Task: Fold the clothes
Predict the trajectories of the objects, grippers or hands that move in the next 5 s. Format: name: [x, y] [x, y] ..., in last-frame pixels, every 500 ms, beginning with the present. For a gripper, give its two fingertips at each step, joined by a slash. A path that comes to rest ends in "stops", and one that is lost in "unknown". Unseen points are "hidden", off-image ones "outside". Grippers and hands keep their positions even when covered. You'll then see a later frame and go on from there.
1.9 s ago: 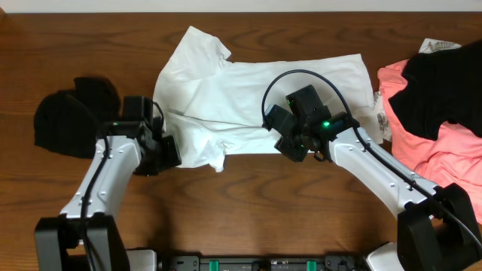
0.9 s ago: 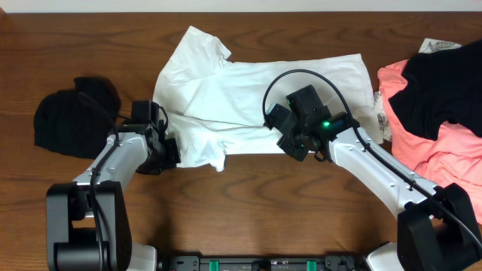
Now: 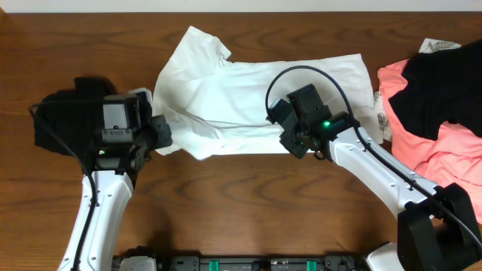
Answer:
robot's left gripper: [161, 125]/[161, 124] [166, 94]/[167, 94] [166, 119]/[176, 116] [154, 130]/[169, 127] [167, 137]/[168, 137] [171, 92]/[172, 92] [179, 87]/[179, 86] [180, 93]/[182, 92] [176, 104]/[185, 102] [204, 125]/[213, 124] [207, 143]/[216, 141]
robot's right gripper: [286, 139]/[293, 130] [285, 128]/[295, 119] [286, 130]/[297, 121] [287, 132]/[298, 123] [287, 132]/[298, 123] [287, 132]/[298, 123] [285, 136]/[296, 126] [282, 145]/[290, 136] [282, 152]/[288, 146] [281, 149]/[287, 143] [280, 143]/[285, 138]

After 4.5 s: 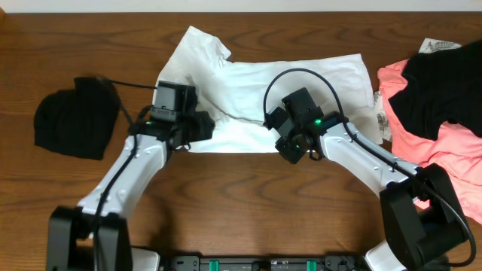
robot's left gripper: [204, 125]/[213, 124] [207, 143]/[216, 141] stops
robot's right gripper: [281, 149]/[287, 143] [280, 143]/[285, 138] [278, 141]/[278, 141] [273, 134]/[273, 134] [283, 121]/[283, 121] [311, 105]/[311, 105] [347, 106]/[348, 106] [361, 101]/[365, 100] [345, 129]/[346, 128] [339, 112]/[342, 111] [344, 112]/[348, 112]

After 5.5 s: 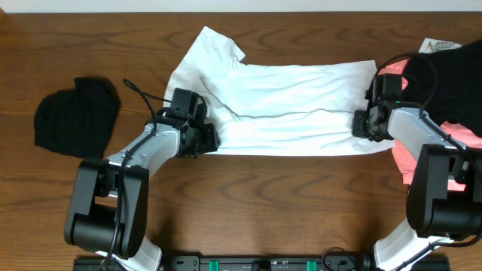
robot's left gripper: [209, 145]/[219, 143] [209, 145]/[219, 143] [209, 145]/[219, 143] [208, 145]/[219, 143] [209, 131]/[220, 130] [206, 113]/[219, 112] [188, 123]/[204, 122] [160, 139]/[177, 133] [169, 141]/[180, 138] [152, 132]/[153, 132] [134, 133]/[147, 128]
robot's right gripper: [364, 131]/[365, 131] [362, 124]/[366, 124] [363, 103]/[371, 104] [359, 114]/[369, 115] stops

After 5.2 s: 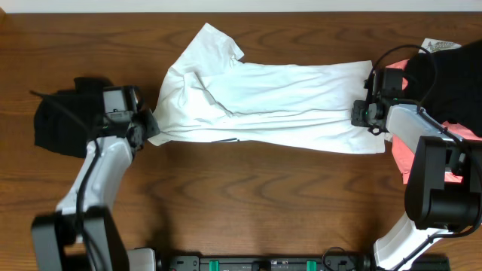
white t-shirt: [265, 101] [266, 102] [266, 103] [267, 104] [267, 104] [266, 103] [264, 103] [264, 102] [264, 103] [263, 107] [261, 116]
robot's left gripper: [136, 126]/[149, 121] [153, 133]/[166, 127] [157, 147]/[170, 142] [158, 140]/[172, 134] [159, 139]/[173, 133] [161, 126]/[161, 125] [150, 142]/[151, 142] [166, 110]/[167, 110] [178, 126]/[179, 126] [180, 135]/[181, 135] [182, 166]/[182, 165]
robot's right gripper: [358, 117]/[369, 118] [362, 128]/[375, 129] [358, 138]/[371, 139] [355, 139]/[368, 140] [355, 139]/[368, 140] [355, 139]/[368, 140] [355, 139]/[368, 140] [353, 135]/[367, 136] [353, 134]/[366, 135] [352, 135]/[366, 137] [346, 158]/[362, 160]

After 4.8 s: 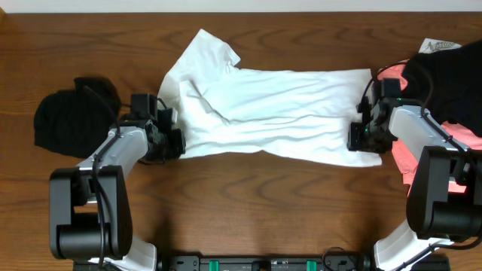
white t-shirt: [262, 109] [258, 130] [254, 134] stops
robot's left gripper: [182, 153]/[183, 153] [169, 175]/[169, 175] [162, 177]/[162, 176] [155, 182]/[159, 180] [136, 139]/[154, 132] [151, 99]/[168, 94] [155, 64]/[172, 59] [157, 67]/[174, 63] stops
robot's right gripper: [347, 150]/[363, 152] [348, 169]/[364, 172] [349, 171]/[367, 175] [349, 168]/[367, 172] [352, 123]/[379, 126] [339, 105]/[371, 106] [337, 87]/[369, 87] [332, 95]/[361, 95] [331, 94]/[357, 94] [332, 82]/[361, 83] [336, 83]/[361, 85]

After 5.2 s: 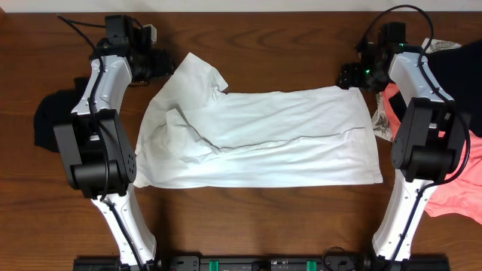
robot's left gripper: [158, 68]/[175, 65] [158, 69]/[175, 65] [159, 69]/[176, 65] [174, 59]/[192, 59] [172, 75]/[189, 74] [167, 76]/[185, 75] [160, 75]/[180, 74] [167, 81]/[175, 80] [173, 84]/[174, 84] [172, 76]/[173, 76] [174, 92]/[174, 92]
robot's right gripper: [337, 83]/[359, 85] [344, 86]/[352, 87] [347, 88]/[348, 88] [347, 90]/[348, 90] [347, 91]/[348, 91] [347, 91]/[348, 91] [347, 91]/[348, 91] [347, 91]/[348, 91] [347, 91]/[348, 91] [348, 92]/[348, 92] [350, 106]/[350, 106]

